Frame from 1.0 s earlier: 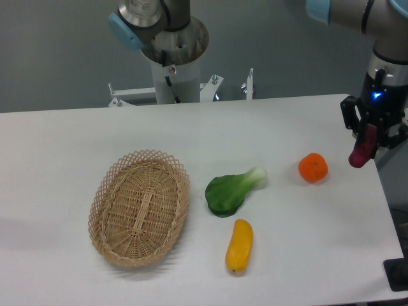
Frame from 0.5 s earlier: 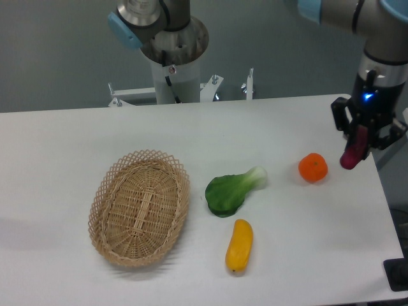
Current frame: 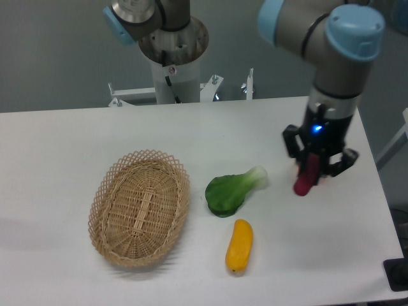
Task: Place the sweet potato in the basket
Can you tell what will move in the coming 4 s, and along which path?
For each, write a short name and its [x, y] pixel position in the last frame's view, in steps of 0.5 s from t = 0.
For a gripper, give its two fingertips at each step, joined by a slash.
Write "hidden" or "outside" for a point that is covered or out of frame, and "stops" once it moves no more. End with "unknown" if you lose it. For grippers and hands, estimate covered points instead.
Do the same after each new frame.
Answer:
purple sweet potato: [308, 174] [233, 200] [171, 207] [144, 207] [136, 205] stops
gripper: [316, 182]/[305, 177] [242, 203]/[232, 200] [171, 213]/[162, 210] [149, 212]/[142, 207] [138, 214]/[132, 208] [145, 219]/[122, 199] [171, 227]/[142, 209] [264, 214]/[225, 202] [332, 176]/[294, 157]

